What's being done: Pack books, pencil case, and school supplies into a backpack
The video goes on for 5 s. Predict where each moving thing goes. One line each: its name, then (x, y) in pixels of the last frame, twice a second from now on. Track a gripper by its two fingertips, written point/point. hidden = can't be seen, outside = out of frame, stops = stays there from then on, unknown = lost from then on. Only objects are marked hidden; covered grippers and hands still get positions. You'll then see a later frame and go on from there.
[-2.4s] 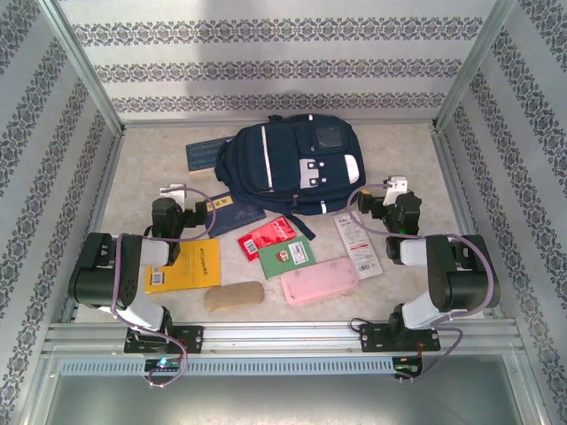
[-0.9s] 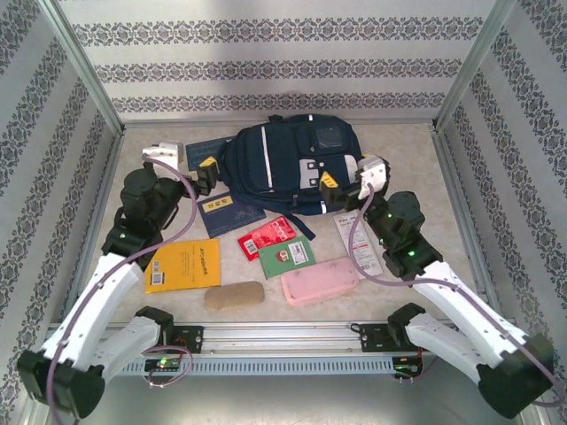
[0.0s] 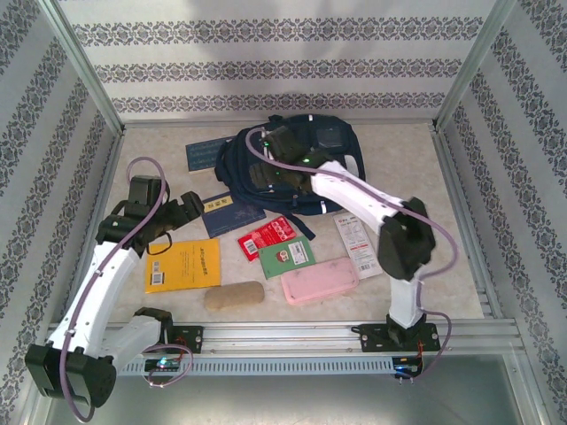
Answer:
navy backpack: (291, 165) (291, 165) (294, 164) (298, 161) (313, 173) (347, 195) (354, 199) (354, 199) (354, 199) (354, 200) (351, 194)
left gripper: (197, 194)/(203, 212) (198, 198)/(184, 231) (202, 198)/(184, 233) (202, 197)/(184, 232) (203, 192)/(181, 231) (204, 190)/(181, 230) (214, 193)/(190, 231) (223, 193)/(198, 231) (225, 192)/(200, 230) (225, 192)/(200, 228) (221, 186)/(195, 223)
right gripper: (257, 188)/(250, 168) (250, 183)/(242, 172) (248, 187)/(243, 181) (257, 180)/(253, 176) (291, 193)/(287, 187) (333, 211)/(328, 203) (323, 196)/(320, 180) (306, 170)/(310, 155) (303, 168)/(321, 170) (308, 180)/(315, 182) (312, 158)/(317, 159)

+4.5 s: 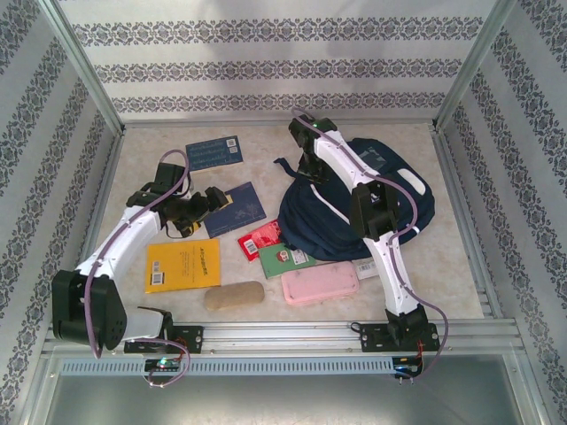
navy backpack: (354, 200) (351, 194) (312, 166) (312, 187) (313, 194) (313, 195) (312, 196) (311, 196) (309, 195) (305, 192) (303, 191)
left gripper: (225, 192)/(200, 228) (221, 186)/(195, 223) (213, 177)/(189, 214) (237, 196)/(230, 218) (259, 213)/(256, 227) (269, 216)/(266, 228) (271, 214)/(269, 223) (274, 214)/(272, 221) (275, 215)/(273, 220) (273, 213)/(271, 219) (271, 212)/(269, 218)
right gripper: (308, 180)/(315, 182) (312, 158)/(317, 159) (301, 158)/(307, 158) (303, 181)/(303, 176) (302, 187)/(300, 180) (299, 186)/(297, 180) (297, 184)/(296, 178) (297, 181)/(297, 175) (298, 176)/(298, 170) (299, 171)/(299, 166) (297, 171)/(297, 165)

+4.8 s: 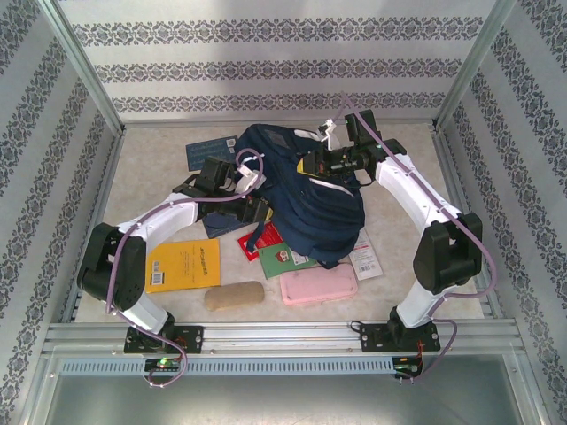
navy backpack: (303, 190) (303, 192) (303, 194) (303, 196) (302, 197) (301, 195) (304, 191) (309, 188) (310, 187) (321, 199) (327, 206)
left gripper: (272, 211)/(270, 216) (269, 215)/(267, 220) (266, 218)/(263, 224) (264, 222)/(261, 227) (268, 226)/(264, 231) (278, 231)/(275, 237) (290, 233)/(286, 238) (298, 231)/(295, 236) (296, 226)/(292, 231) (290, 222)/(287, 227) (285, 221)/(282, 226)
right gripper: (298, 170)/(298, 165) (296, 172)/(296, 167) (295, 174)/(295, 168) (293, 176)/(293, 171) (289, 178)/(289, 173) (286, 174)/(287, 168) (288, 169)/(290, 163) (292, 165)/(294, 159) (293, 161)/(295, 155) (300, 160)/(302, 148) (302, 167)/(302, 153)

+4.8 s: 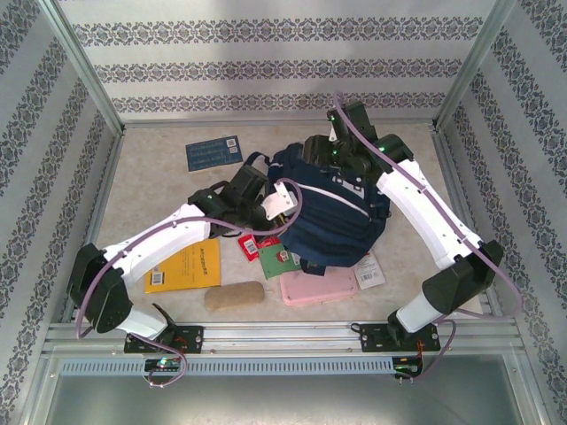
navy backpack: (328, 205) (326, 206) (323, 207) (322, 207) (319, 205) (315, 203) (310, 202) (308, 202) stops
left gripper: (286, 220)/(283, 225) (282, 223)/(279, 228) (279, 225)/(275, 231) (279, 227)/(275, 232) (287, 233)/(283, 239) (305, 245)/(300, 250) (318, 253)/(311, 263) (289, 228)/(283, 243) (262, 181)/(262, 195) (266, 181)/(260, 196) (273, 189)/(252, 201)
right gripper: (305, 159)/(306, 144) (299, 179)/(297, 166) (293, 198)/(289, 188) (293, 203)/(288, 196) (300, 193)/(296, 188) (293, 185)/(291, 180) (278, 187)/(276, 179) (282, 187)/(280, 178) (272, 194)/(271, 177) (291, 198)/(289, 178) (304, 205)/(303, 185)

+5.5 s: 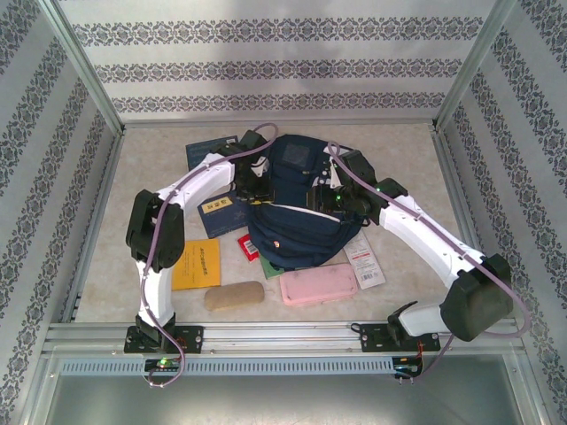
navy backpack: (306, 203) (310, 199) (306, 190) (299, 185) (297, 184) (297, 184) (296, 183) (292, 181) (291, 180) (288, 181) (290, 186)
left gripper: (270, 200)/(257, 204) (280, 187)/(273, 190) (282, 164)/(278, 168) (278, 158)/(274, 163) (276, 158)/(273, 163) (276, 158)/(273, 163) (276, 158)/(273, 164) (272, 156)/(268, 161) (270, 154)/(266, 159) (263, 150)/(256, 157) (262, 149)/(246, 162)
right gripper: (308, 210)/(307, 190) (321, 217)/(320, 197) (324, 228)/(324, 209) (310, 237)/(307, 220) (303, 240)/(300, 226) (300, 240)/(297, 230) (297, 241)/(294, 234) (311, 235)/(308, 228) (320, 230)/(318, 223) (318, 231)/(316, 221) (295, 243)/(292, 226)

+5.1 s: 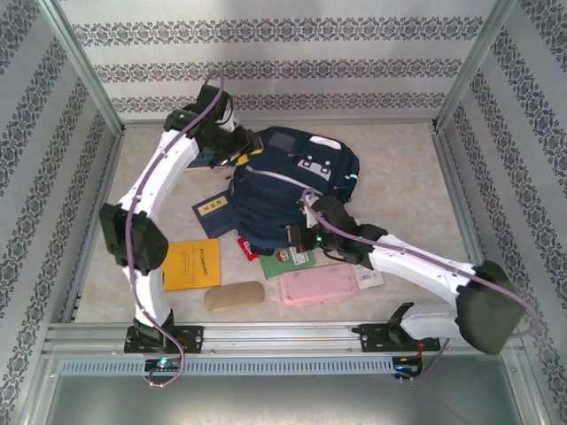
left gripper: (262, 149)/(244, 163) (249, 205)/(224, 231) (262, 211)/(238, 236) (265, 213)/(242, 236) (265, 215)/(243, 237) (263, 220)/(246, 236) (259, 224)/(251, 231) (259, 221)/(253, 227) (256, 211)/(251, 216) (250, 199)/(245, 204) (250, 197)/(245, 203)
right gripper: (291, 245)/(287, 228) (274, 244)/(270, 226) (284, 245)/(282, 228) (278, 258)/(275, 241) (279, 259)/(276, 242) (280, 259)/(277, 239) (279, 254)/(276, 237) (284, 252)/(281, 234) (294, 252)/(290, 232) (314, 245)/(313, 225) (327, 236)/(329, 219)

